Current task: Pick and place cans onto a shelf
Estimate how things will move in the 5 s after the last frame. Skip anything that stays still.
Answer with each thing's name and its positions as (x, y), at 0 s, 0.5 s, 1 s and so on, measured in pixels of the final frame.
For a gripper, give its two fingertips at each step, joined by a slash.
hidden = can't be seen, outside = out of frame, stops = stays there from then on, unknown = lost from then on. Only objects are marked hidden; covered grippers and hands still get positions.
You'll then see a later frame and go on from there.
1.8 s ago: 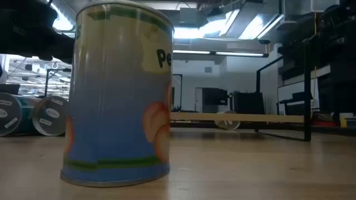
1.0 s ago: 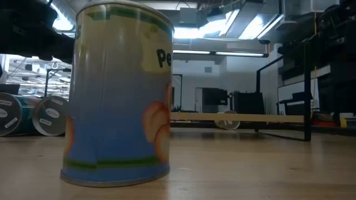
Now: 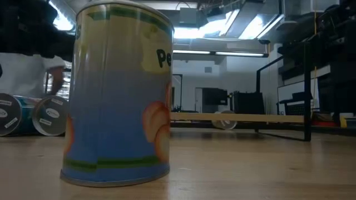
robot's left gripper: (92, 43)/(88, 41) (96, 30)/(92, 24) (96, 11)/(94, 2) (121, 2)/outside (153, 24)/(157, 21) (162, 70)/(166, 67) (149, 90)/(154, 88) (143, 94)/(147, 92) (143, 102)/(147, 100) (144, 102)/(146, 101) (146, 102)/(146, 102)

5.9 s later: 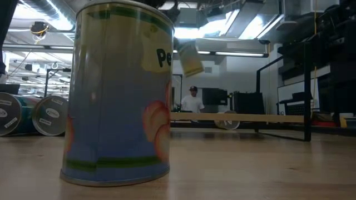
yellow and blue carrots can: (190, 59) (196, 55) (195, 75) (197, 93) stops
robot's left gripper: (184, 47)/(184, 47) (188, 44)/(188, 44) (191, 73)/(191, 73) (193, 82)/(193, 82) (191, 82)/(193, 81) (190, 83)/(194, 81) (193, 79)/(197, 77) (190, 64)/(193, 61) (189, 61)/(192, 58) stops
robot's right gripper: (279, 53)/(279, 53) (279, 53)/(279, 53) (279, 53)/(279, 53) (279, 53)/(279, 53) (279, 53)/(279, 53) (279, 53)/(279, 53) (279, 50)/(277, 51) (277, 45)/(275, 50) (277, 17)/(281, 23) (257, 29)/(265, 30) (254, 70)/(260, 70)

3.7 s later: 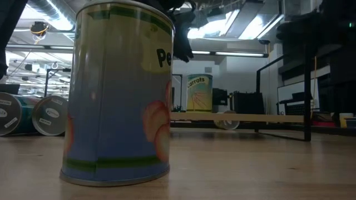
teal can with stickered metal end: (13, 114) (13, 114) (13, 114) (13, 114) (10, 114) (3, 114) (1, 114) (4, 114) (7, 114) stops
dark can with stickered metal end: (57, 116) (57, 116) (57, 116) (57, 116) (54, 115) (46, 115) (43, 115) (48, 115) (52, 115) stops
robot's right gripper: (280, 27)/(279, 35) (271, 21)/(279, 24) (254, 44)/(261, 44) (253, 83)/(258, 84) (247, 100)/(251, 102) (245, 101)/(249, 102) (235, 94)/(239, 96) (230, 104)/(233, 105) (231, 108)/(234, 109) (232, 113)/(235, 114) (233, 125)/(237, 124)

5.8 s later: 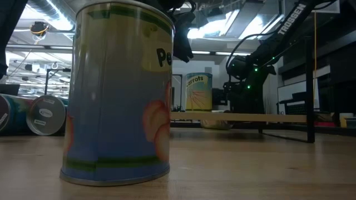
green and yellow oranges can: (217, 119) (216, 119) (216, 114) (221, 85) (232, 46) (244, 36) (249, 31) (248, 25) stops
robot's left gripper: (189, 61)/(193, 58) (189, 61)/(193, 58) (189, 61)/(193, 58) (189, 61)/(192, 58) (196, 56)/(197, 53) (216, 35)/(217, 32) (231, 13)/(232, 9) (231, 12)/(233, 8) (231, 11)/(233, 8) stops
robot's right gripper: (233, 126)/(233, 126) (233, 126)/(233, 126) (232, 120)/(232, 120) (239, 89)/(239, 89) (248, 56)/(248, 56) (260, 51)/(260, 51) (265, 47)/(265, 47) (261, 41)/(261, 41) (260, 39)/(260, 39) stops

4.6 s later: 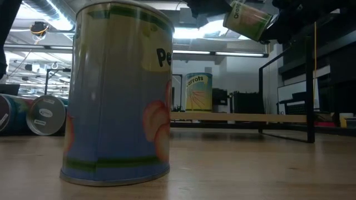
green and yellow oranges can: (248, 21) (247, 23) (246, 26) (245, 22) (246, 9) hidden (240, 61) (239, 69) (238, 81) (239, 86) (236, 90)
robot's left gripper: (231, 11)/(231, 11) (231, 11)/(231, 11) (231, 12)/(231, 12) (231, 12)/(231, 12) outside outside (230, 27)/(230, 27) (231, 52)/(231, 52) (229, 63)/(229, 63) (229, 66)/(229, 66) (227, 74)/(227, 74)
robot's right gripper: (260, 38)/(260, 39) (260, 37)/(259, 40) (266, 40)/(263, 44) (281, 43)/(279, 46) (287, 41)/(285, 44) stops

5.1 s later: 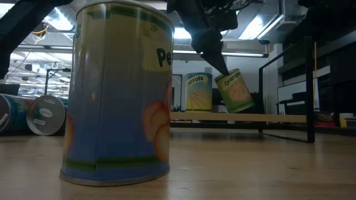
green and yellow oranges can: (235, 91) (236, 91) (239, 92) (242, 93) stops
robot's left gripper: (227, 74)/(227, 74) (228, 74)/(228, 74) (231, 72)/(231, 72) (231, 69)/(231, 69) (220, 41)/(220, 41) (180, 14)/(179, 13) (148, 16)/(147, 12) (104, 26)/(110, 11) (87, 32)/(97, 13) (88, 51)/(100, 34) (92, 66)/(100, 55)
robot's right gripper: (288, 42)/(286, 46) (288, 42)/(286, 46) (288, 42)/(286, 46) (289, 39)/(287, 43) (284, 22)/(279, 30) outside/(279, 7) outside outside outside stops

